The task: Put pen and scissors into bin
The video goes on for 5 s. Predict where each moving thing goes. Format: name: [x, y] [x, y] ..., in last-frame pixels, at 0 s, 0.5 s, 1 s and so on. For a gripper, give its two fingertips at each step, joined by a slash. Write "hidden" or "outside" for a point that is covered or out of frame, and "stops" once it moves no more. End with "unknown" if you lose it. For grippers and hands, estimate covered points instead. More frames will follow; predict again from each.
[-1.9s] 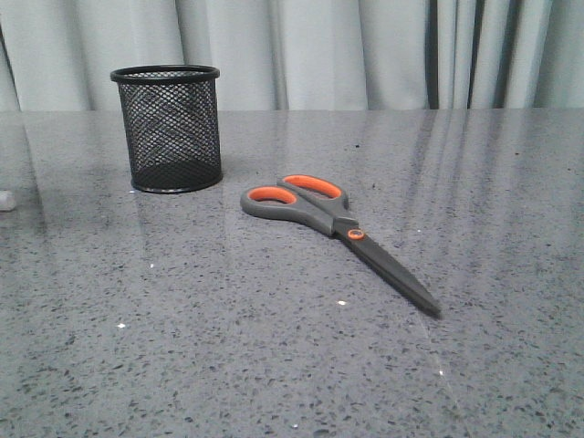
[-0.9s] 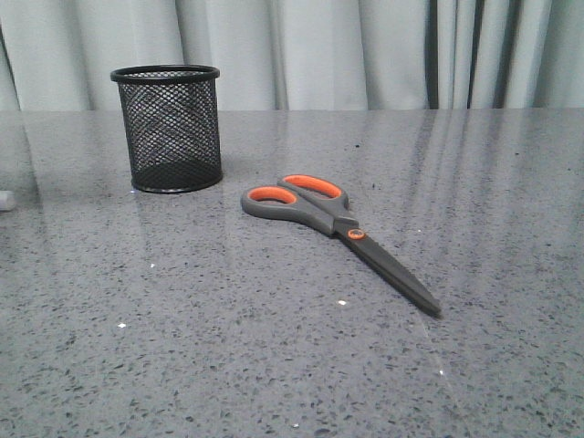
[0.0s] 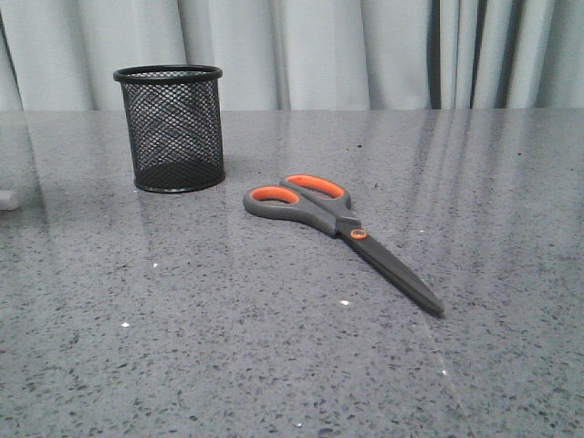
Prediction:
pink pen with clear cap: [7, 202] [7, 202] [7, 202] [7, 202] [16, 143] [49, 90] [95, 66] [141, 42] [175, 57] [201, 97] [194, 98]

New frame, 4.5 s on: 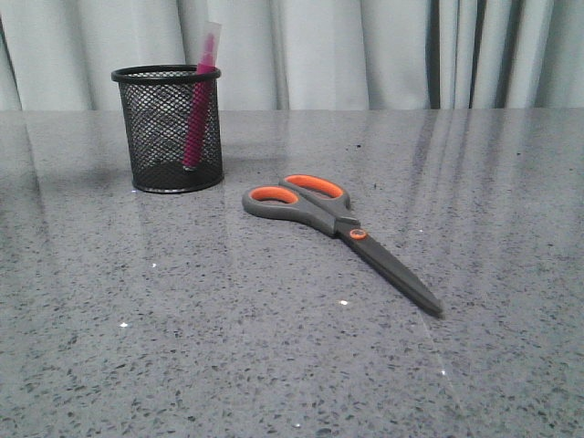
pink pen with clear cap: [201, 97] [194, 98] [188, 99] [182, 99] stops
grey and orange scissors: [339, 229] [339, 229] [339, 229] [339, 229] [339, 229] [339, 229] [339, 229] [340, 228] [342, 221] [347, 166] hidden
right gripper: outside outside outside outside [411, 77]/[458, 79] [374, 107]/[429, 93] [321, 180]/[382, 166] [304, 225]/[365, 210] [312, 228]/[352, 217] [321, 171]/[355, 168] outside

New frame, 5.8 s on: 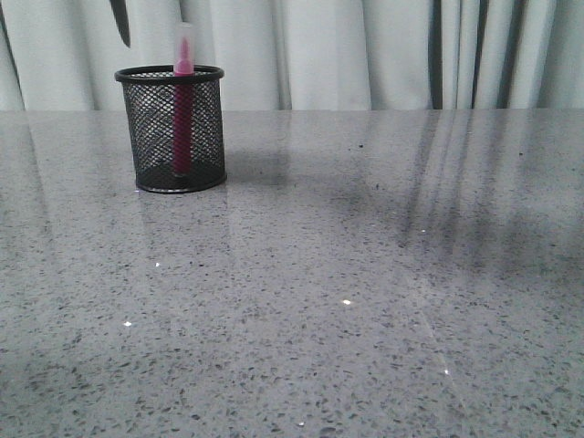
pink pen with clear cap: [182, 99] [182, 99] [176, 105] [170, 109] [167, 109] [164, 108] stops
grey and orange scissors: [120, 16] [155, 23] [174, 38] [177, 49] [174, 48] [163, 67] [128, 71] stops
right gripper: outside outside [164, 22]/[181, 18] [164, 22]/[180, 19] [162, 23]/[179, 19] [150, 25]/[191, 20] [146, 26]/[195, 21] outside outside outside outside

